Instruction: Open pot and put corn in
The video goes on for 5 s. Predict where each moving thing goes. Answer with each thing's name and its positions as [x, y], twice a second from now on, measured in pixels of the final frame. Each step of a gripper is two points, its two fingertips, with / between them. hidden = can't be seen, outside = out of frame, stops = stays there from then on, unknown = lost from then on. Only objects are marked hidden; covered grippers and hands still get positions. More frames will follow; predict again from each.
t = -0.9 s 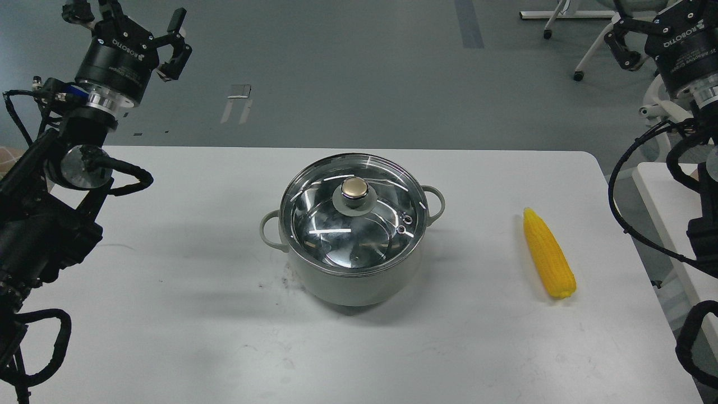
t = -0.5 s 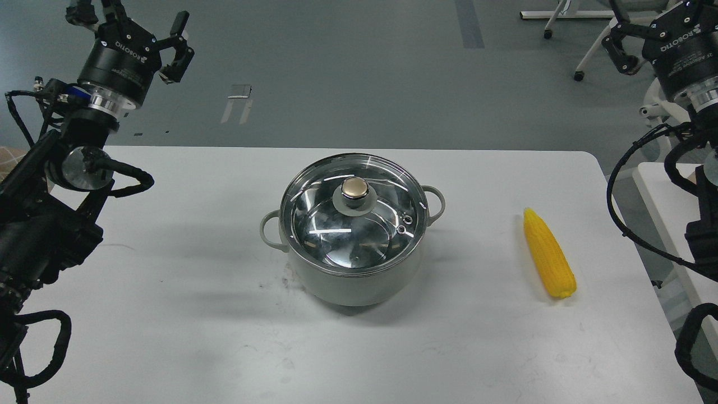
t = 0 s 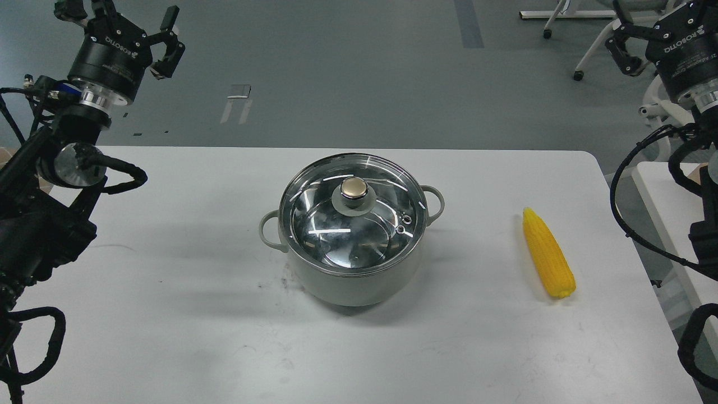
glass pot lid: [353, 213] [353, 213] [353, 213] [353, 213] [353, 212] [352, 193] [263, 163] [148, 209] [141, 236] [146, 244] [147, 245]
robot's left gripper: outside/[171, 6] outside/[220, 6] [336, 155]/[311, 133] [367, 199]/[347, 168] [366, 199]/[354, 182] [366, 194]/[357, 180] [253, 106]/[241, 94] [135, 184]/[121, 178] [151, 220]/[130, 216] [153, 224]/[121, 219] [146, 39]/[127, 62]
robot's right gripper: outside outside/[621, 18] outside/[633, 19] outside/[638, 20] outside/[638, 20] outside/[637, 25] outside/[637, 27] outside/[635, 35] outside/[634, 41] outside/[633, 41] outside/[643, 53]

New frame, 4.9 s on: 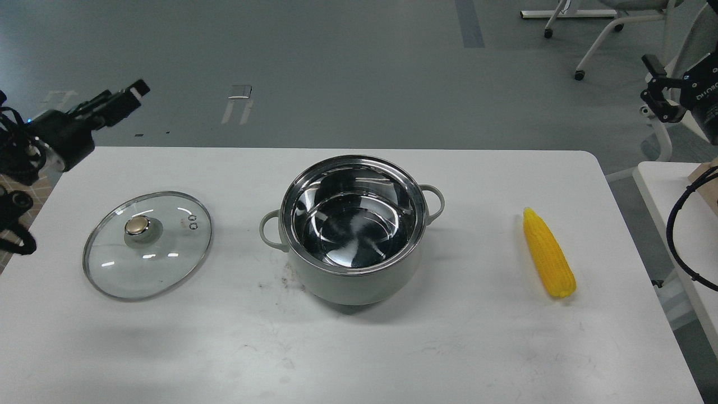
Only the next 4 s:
yellow corn cob: [550, 254] [550, 254] [550, 254] [548, 253] [523, 193] [453, 139] [412, 179] [370, 219] [356, 233]
robot's left gripper: [143, 89]/[114, 100] outside outside outside outside outside outside outside outside
robot's right gripper: [706, 1]/[646, 54] [610, 70]/[624, 104] [550, 199]/[585, 203] [527, 243]/[547, 246] [541, 205]/[541, 205] [404, 133]/[404, 133] [345, 194]/[368, 188] [336, 192]/[376, 181] outside

